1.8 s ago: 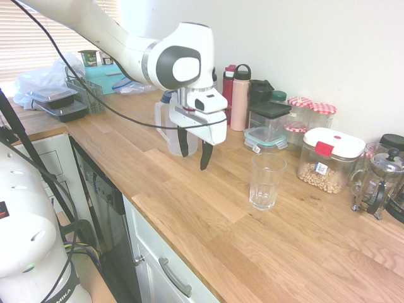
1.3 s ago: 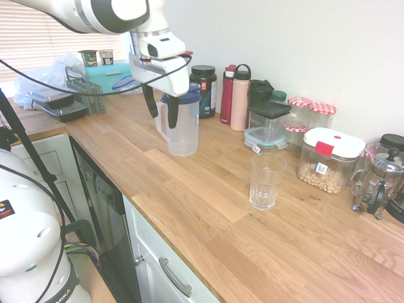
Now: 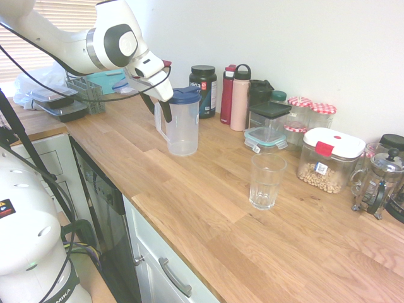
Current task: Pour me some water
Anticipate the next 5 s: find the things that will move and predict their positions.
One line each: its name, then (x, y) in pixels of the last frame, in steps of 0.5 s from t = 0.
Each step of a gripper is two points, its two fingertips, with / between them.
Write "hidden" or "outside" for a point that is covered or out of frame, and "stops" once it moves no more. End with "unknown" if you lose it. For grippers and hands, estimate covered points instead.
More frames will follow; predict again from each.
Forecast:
clear pitcher with blue lid: (180, 121) (183, 121) (184, 121) (184, 118) (187, 122) (192, 134) (222, 167) (271, 185) (299, 182) (305, 176) (303, 177)
gripper: (168, 117)/(155, 110) (173, 118)/(163, 112) (170, 119)/(165, 115) (171, 117)/(169, 116) (159, 107)/(157, 106) (178, 129)/(173, 128) (210, 164)/(205, 164) (276, 184)/(270, 184) (304, 157)/(298, 158) (308, 145)/(302, 147) (306, 146)/(300, 147)

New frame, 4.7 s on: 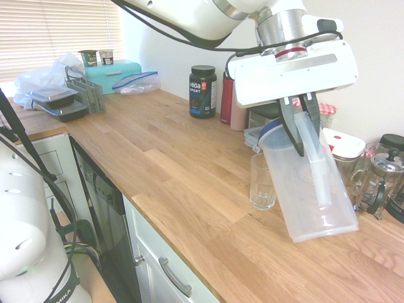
clear pitcher with blue lid: (306, 177) (301, 177) (301, 179) (306, 188) (318, 191) (271, 166) (216, 136) (160, 106) (167, 109) (173, 113) (175, 114)
gripper: (309, 145)/(303, 146) (303, 144)/(297, 145) (304, 154)/(298, 155) (299, 171)/(293, 170) (298, 182)/(293, 180) (249, 173)/(245, 170) (149, 114)/(147, 112) (137, 101)/(135, 100) (151, 102)/(150, 101) (159, 107)/(157, 106) (161, 110)/(159, 109)

